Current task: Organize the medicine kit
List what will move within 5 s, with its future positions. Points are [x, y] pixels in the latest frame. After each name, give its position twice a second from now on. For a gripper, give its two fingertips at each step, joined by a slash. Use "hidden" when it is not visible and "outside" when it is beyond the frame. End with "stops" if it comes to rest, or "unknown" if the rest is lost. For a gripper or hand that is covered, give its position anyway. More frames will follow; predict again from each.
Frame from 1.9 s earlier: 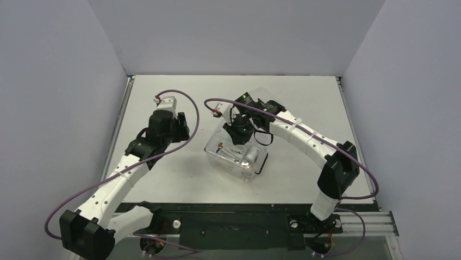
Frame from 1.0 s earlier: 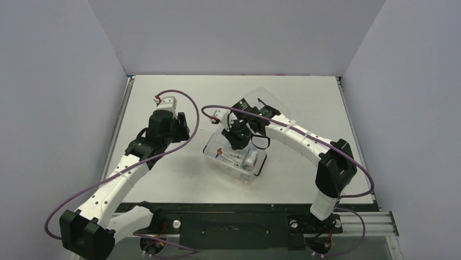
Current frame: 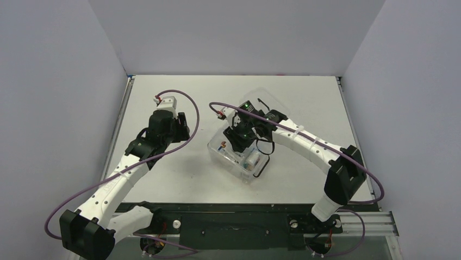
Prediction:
clear plastic medicine box: [238, 154] [239, 152] [239, 152] [239, 152] [239, 152] [238, 152] [234, 151] [228, 150] stops
clear inner tray with medical supplies: [238, 149] [239, 149] [239, 149] [239, 149] [239, 149] [238, 148] [234, 148] [229, 147] stops
robot's left gripper: [177, 130]/[188, 129] [177, 130]/[189, 129] [183, 133]/[195, 133] [198, 135]/[208, 134] [210, 140]/[219, 139] [212, 139]/[221, 139] [208, 145]/[217, 144] [200, 152]/[209, 151] [199, 152]/[208, 151] [196, 151]/[207, 151] [183, 145]/[197, 144]
robot's right gripper: [234, 149]/[238, 144] [240, 138]/[246, 132] [254, 138]/[261, 136] [274, 145]/[280, 146] [272, 152]/[272, 152] [268, 154]/[268, 154] [263, 148]/[263, 148] [253, 139]/[253, 139] [269, 121]/[271, 121] [266, 104]/[276, 103] [265, 103]/[274, 101]

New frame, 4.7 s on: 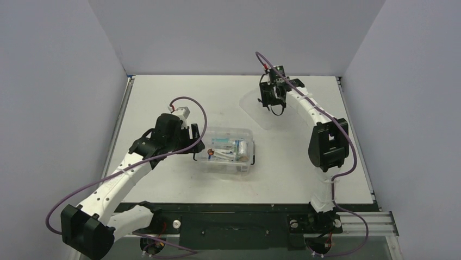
clear lid with black handle: [264, 108] [264, 109] [264, 109] [264, 109] [266, 109] [263, 106] [254, 99] [240, 108] [229, 131] [226, 141] [225, 146]
robot's left gripper: [191, 147]/[204, 146] [177, 144]/[192, 144] [175, 147]/[190, 147] [175, 148]/[189, 149] [174, 150]/[188, 151] [173, 150]/[188, 151] [173, 151]/[187, 152] [166, 149]/[181, 148] [152, 148]/[167, 144] [146, 149]/[162, 144] [146, 149]/[161, 144]
robot's right gripper: [266, 104]/[276, 103] [264, 101]/[272, 99] [261, 107]/[267, 105] [262, 104]/[264, 104] [263, 104]/[263, 104] [268, 100]/[268, 100] [264, 91]/[264, 91] [246, 104]/[246, 104] [231, 128]/[231, 128] [224, 139]/[224, 139] [226, 143]/[226, 143]

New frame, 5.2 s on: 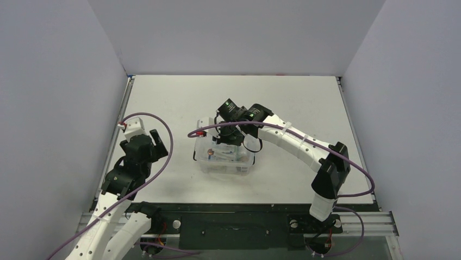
robot's left gripper: [146, 149]/[161, 144] [149, 149]/[164, 144] [151, 149]/[166, 145] [151, 149]/[167, 145] [153, 150]/[169, 146] [152, 150]/[170, 146] [155, 151]/[172, 147] [157, 149]/[174, 144] [163, 153]/[174, 144] [180, 157]/[187, 148] [186, 155]/[190, 147]
robot's right gripper: [227, 144]/[227, 144] [225, 142]/[225, 142] [225, 143]/[225, 143] [226, 142]/[226, 142] [232, 143]/[233, 140] [237, 137]/[239, 132] [241, 127]/[256, 111] [236, 128]/[250, 114] [213, 145]/[219, 127] [201, 148]/[204, 135] [203, 147]/[205, 138]

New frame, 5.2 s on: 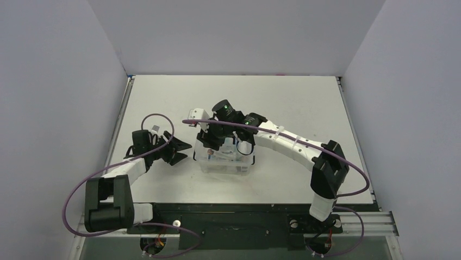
robot's left gripper: [188, 154]/[191, 147] [192, 155]/[195, 148] [196, 154]/[197, 150] [197, 151]/[197, 150] [196, 149]/[196, 149] [195, 146]/[195, 146] [195, 145]/[195, 145] stops

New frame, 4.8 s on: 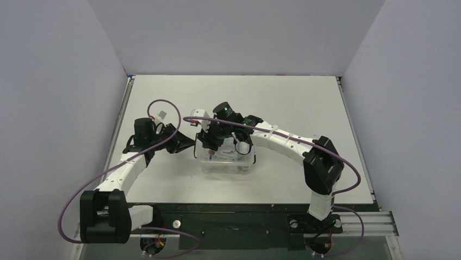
robot's left gripper: [195, 143]/[195, 142] [195, 141]/[195, 140] [187, 141]/[189, 138] [190, 151]/[193, 147] [198, 153]/[200, 151] [197, 152]/[197, 151] [196, 147]/[196, 147] [195, 148]/[195, 148] [193, 142]/[194, 141] [190, 143]/[193, 140] [189, 150]/[193, 145]

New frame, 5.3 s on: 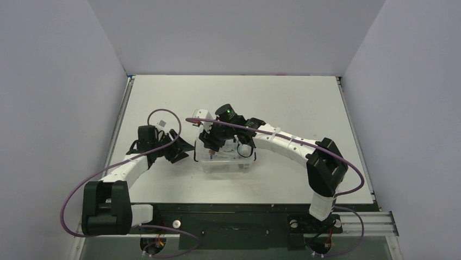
robot's left gripper: [189, 154]/[194, 148] [195, 152]/[197, 150] [195, 149]/[195, 149] [194, 146]/[194, 146] [195, 144]/[195, 143] [195, 142]/[196, 141] [196, 142]/[197, 141] [200, 142]/[201, 141] [201, 141]/[202, 140] [200, 131]/[203, 129] [220, 136]/[227, 135]
robot's right gripper: [205, 146]/[208, 139] [205, 146]/[208, 139] [205, 147]/[208, 140] [205, 147]/[208, 140] [205, 147]/[208, 140] [205, 146]/[208, 139] [205, 146]/[208, 139] [205, 146]/[208, 139] [206, 146]/[209, 139] [224, 145]/[230, 138] [263, 132]/[272, 131]

